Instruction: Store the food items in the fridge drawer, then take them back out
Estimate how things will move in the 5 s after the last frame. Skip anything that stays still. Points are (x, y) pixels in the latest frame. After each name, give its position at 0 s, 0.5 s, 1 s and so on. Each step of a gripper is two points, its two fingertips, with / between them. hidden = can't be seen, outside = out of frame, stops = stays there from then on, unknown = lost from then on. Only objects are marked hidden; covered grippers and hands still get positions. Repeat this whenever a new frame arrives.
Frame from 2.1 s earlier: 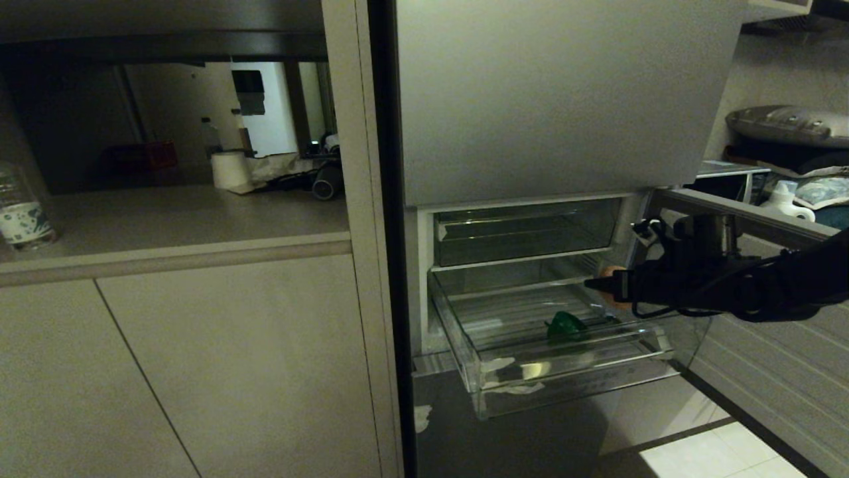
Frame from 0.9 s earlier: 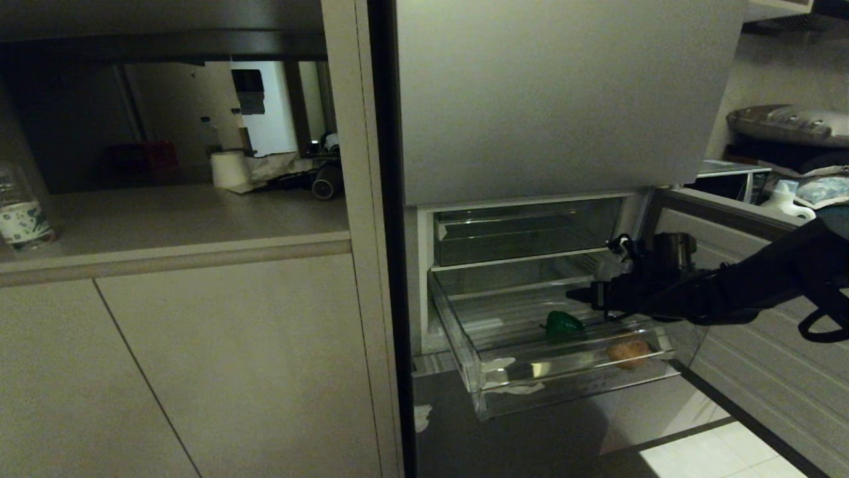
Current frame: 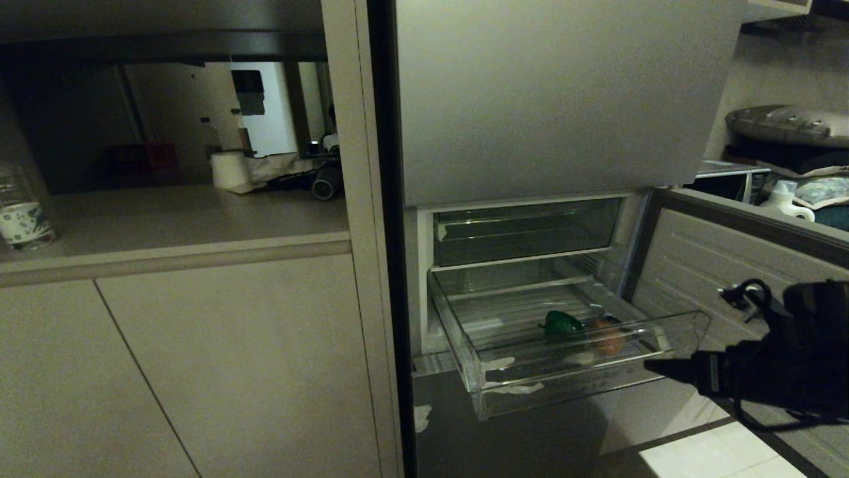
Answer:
round orange fruit: (606, 337) (604, 345) (593, 334) (581, 321) (569, 309) (555, 295) (550, 291) (544, 287) (544, 287) (544, 287) (524, 286)
green bell pepper: (562, 325) (562, 325) (554, 317) (544, 308) (534, 298) (521, 285) (518, 282) (515, 279) (515, 279) (515, 279) (494, 279)
clear plastic fridge drawer: (549, 335) (549, 335) (544, 326) (538, 316) (532, 306) (524, 293) (521, 291) (519, 288) (519, 288) (519, 288) (498, 288)
silver fridge door: (776, 339) (776, 339) (776, 339) (776, 339) (776, 339) (776, 339) (776, 339) (776, 339) (776, 339) (776, 339) (752, 332)
robot's right gripper: (647, 361)/(702, 365) (693, 426)/(719, 426) (653, 382)/(654, 382) (607, 345)/(608, 345) (565, 306)/(565, 306) (550, 288)/(551, 288) (546, 279)/(547, 279) (560, 293)/(561, 293) (655, 299)/(656, 299) (838, 381)/(839, 381) outside

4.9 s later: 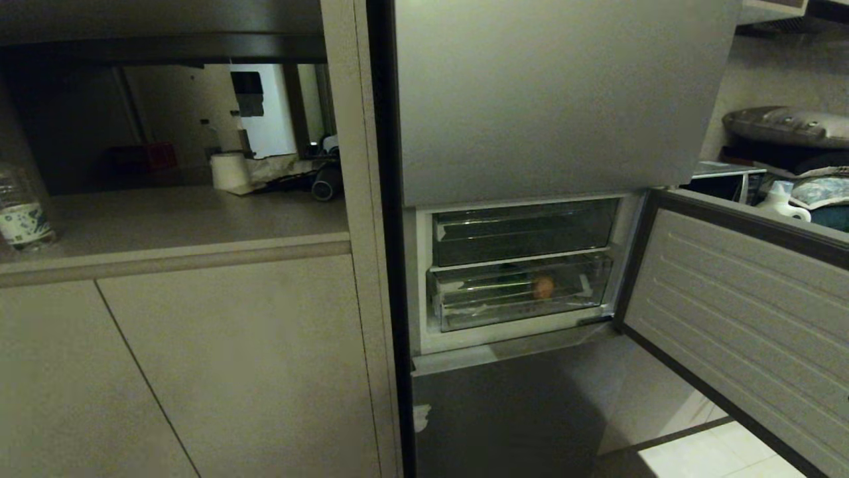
round orange fruit: (544, 287) (468, 283) (395, 286) (362, 287) stops
green bell pepper: (515, 279) (439, 279) (365, 285) (332, 288) stops
clear plastic fridge drawer: (519, 288) (442, 287) (361, 294) (324, 297) stops
silver fridge door: (776, 339) (685, 315) (604, 294) (566, 285) (566, 285) (566, 285) (566, 285) (566, 286) (566, 287) (565, 289) (559, 295)
robot's right gripper: outside outside outside outside outside (812, 297)/(813, 297) (768, 280)/(769, 280) (738, 274)/(739, 274) (724, 274)/(725, 274) (717, 279)/(718, 279) (714, 287)/(715, 287)

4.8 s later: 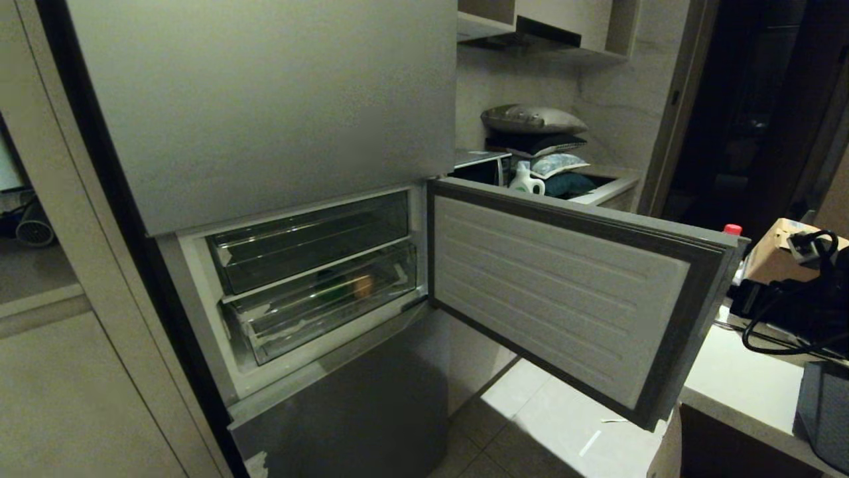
silver fridge door: (565, 289) (550, 303) (535, 317) (494, 332) (443, 340) (381, 338) (349, 329) (345, 328) (350, 330) (365, 320) (386, 307)
robot's right gripper: (714, 285)/(715, 285) (704, 301)/(705, 302) (663, 340)/(664, 340) (584, 343)/(584, 342) (492, 319)/(493, 318) (399, 286)/(400, 285) (355, 250)/(356, 250) (361, 268)/(362, 268) (374, 275)/(375, 275) (377, 277)/(378, 276) (377, 284)/(378, 284)

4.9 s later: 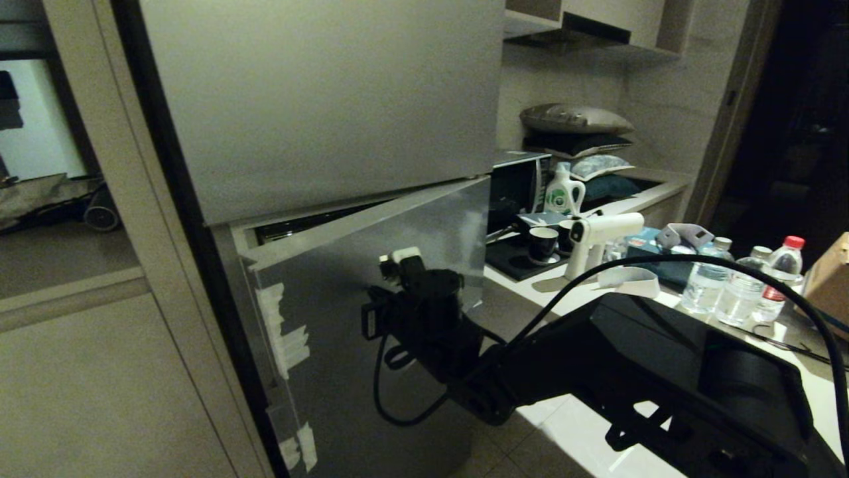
silver fridge door: (377, 311) (413, 295) (448, 280) stops
robot's left gripper: outside outside outside outside outside outside outside outside (37, 404)/(40, 404) (180, 333)/(183, 333) (241, 310)/(243, 310)
robot's right gripper: (376, 284)/(377, 284) (377, 284)/(378, 284) (389, 294)/(390, 294) (448, 332)/(450, 331) (732, 361)/(734, 360) outside outside stops

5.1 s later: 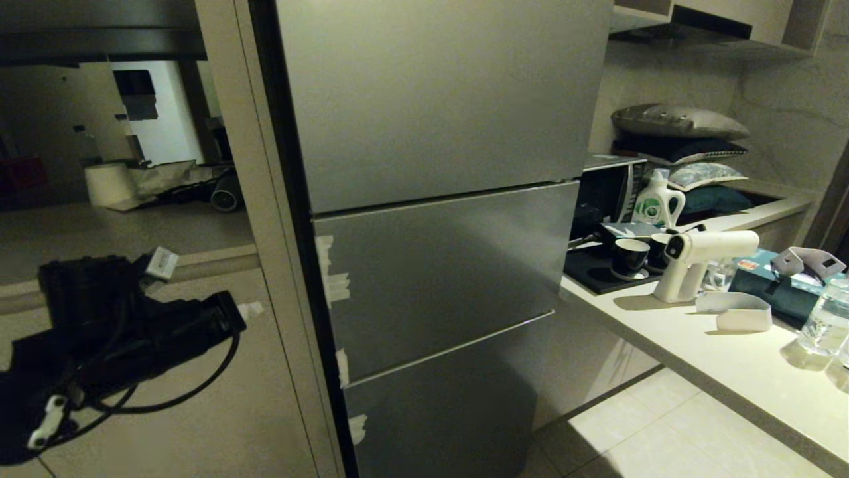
silver fridge door: (448, 280) (448, 280) (448, 280) (448, 280) (449, 280) (452, 283) (457, 291) (469, 304) (527, 327) (625, 343) (664, 326)
robot's left gripper: (253, 304)/(255, 303) (287, 278)/(288, 277) (306, 258)/(307, 257) (317, 258)/(318, 257) (328, 260)/(329, 259) (341, 275)/(343, 274) (344, 284)/(345, 283) (367, 304)/(369, 303) (411, 357)/(412, 357) (383, 395)/(385, 395) (366, 396)/(368, 396)

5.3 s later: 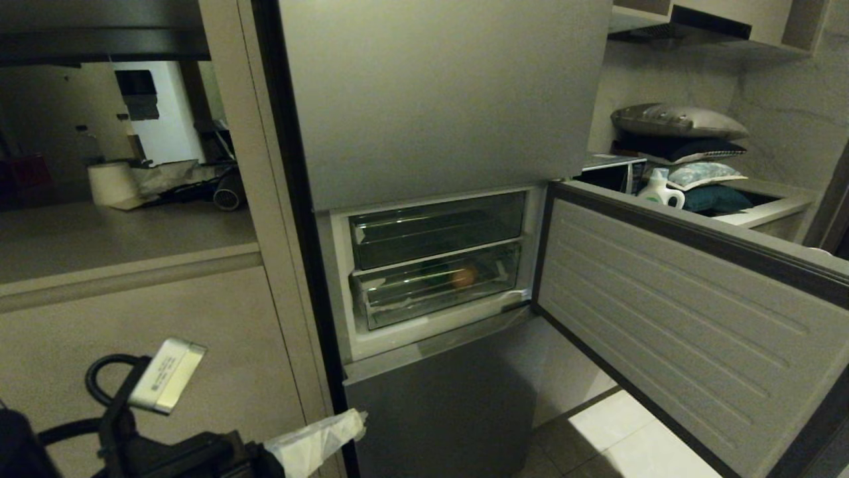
round orange fruit: (463, 276) (463, 276) (463, 276) (463, 276) (463, 276) (489, 278) (597, 293) (684, 309) (694, 291) (704, 266) (707, 258)
green bell pepper: (434, 275) (434, 275) (434, 275) (434, 275) (434, 275) (459, 276) (562, 285) (642, 297) (651, 280) (658, 256) (661, 248)
clear plastic fridge drawer: (438, 284) (438, 284) (438, 284) (438, 284) (438, 284) (465, 283) (577, 293) (664, 306) (673, 288) (683, 261) (686, 252)
silver fridge door: (685, 317) (685, 312) (685, 312) (685, 312) (685, 312) (717, 319) (828, 348) (844, 354) (844, 329) (844, 292) (844, 280)
robot's left gripper: (341, 392)/(343, 393) (183, 334)/(185, 334) outside outside outside stops

